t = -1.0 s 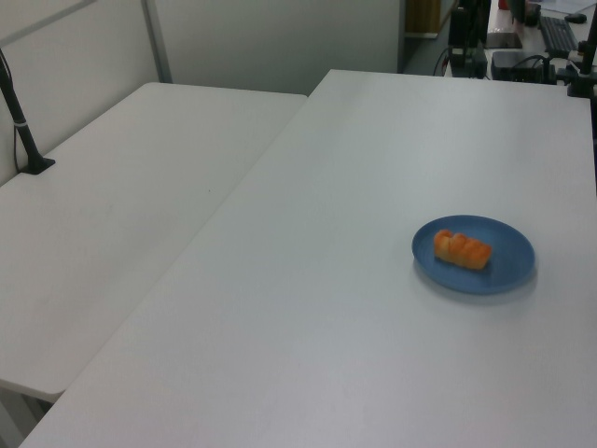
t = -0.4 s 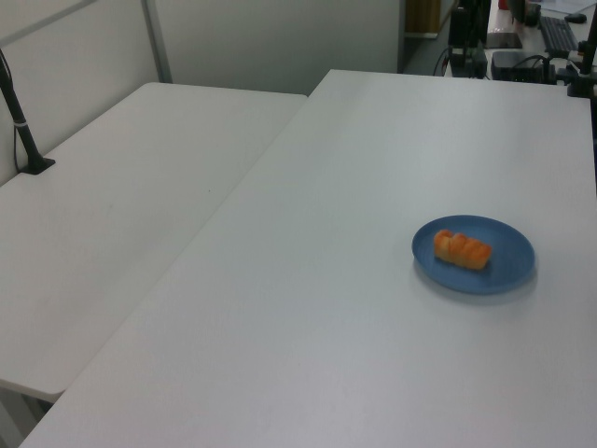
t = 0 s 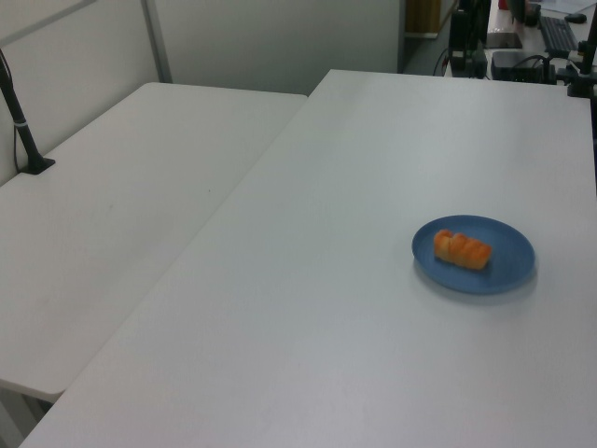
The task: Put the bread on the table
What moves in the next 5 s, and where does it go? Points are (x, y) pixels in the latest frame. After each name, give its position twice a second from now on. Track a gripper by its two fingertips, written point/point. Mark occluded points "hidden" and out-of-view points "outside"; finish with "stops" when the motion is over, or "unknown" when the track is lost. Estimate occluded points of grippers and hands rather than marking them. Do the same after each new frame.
orange bread roll: (463, 250) (463, 250) (463, 250) (463, 250) (463, 250) (463, 250) (463, 250) (463, 248) (464, 245) (460, 229) (458, 191)
gripper: (470, 52)/(458, 71) (481, 70)/(472, 92) (493, 112)/(485, 138) (490, 167)/(480, 194) (489, 206)/(478, 234) (481, 226)/(469, 255) (477, 234)/(464, 262) (475, 238)/(465, 262) (470, 250)/(468, 254) (465, 243)/(464, 246) (466, 199)/(465, 202)

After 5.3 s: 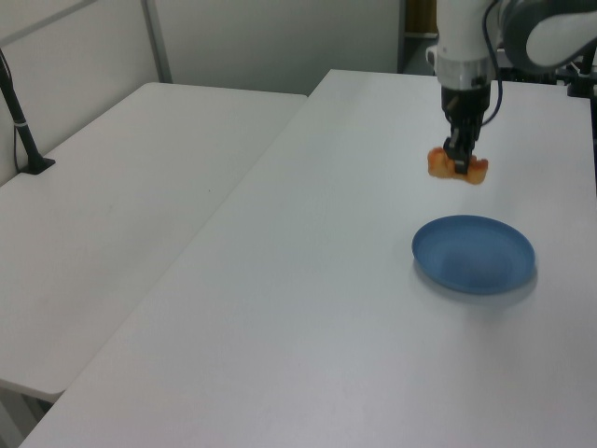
orange bread roll: (457, 166) (447, 131) (428, 132) (378, 161) (336, 213) (311, 246) (299, 266) (295, 274) stops
gripper: (464, 170)/(462, 173) (453, 133)/(451, 136) (434, 136)/(431, 139) (384, 164)/(382, 167) (341, 219)/(339, 223) (315, 254)/(313, 258) (304, 272)/(300, 277) (305, 271)/(295, 290) (307, 263)/(293, 290) (318, 199)/(302, 224) (392, 125)/(379, 150)

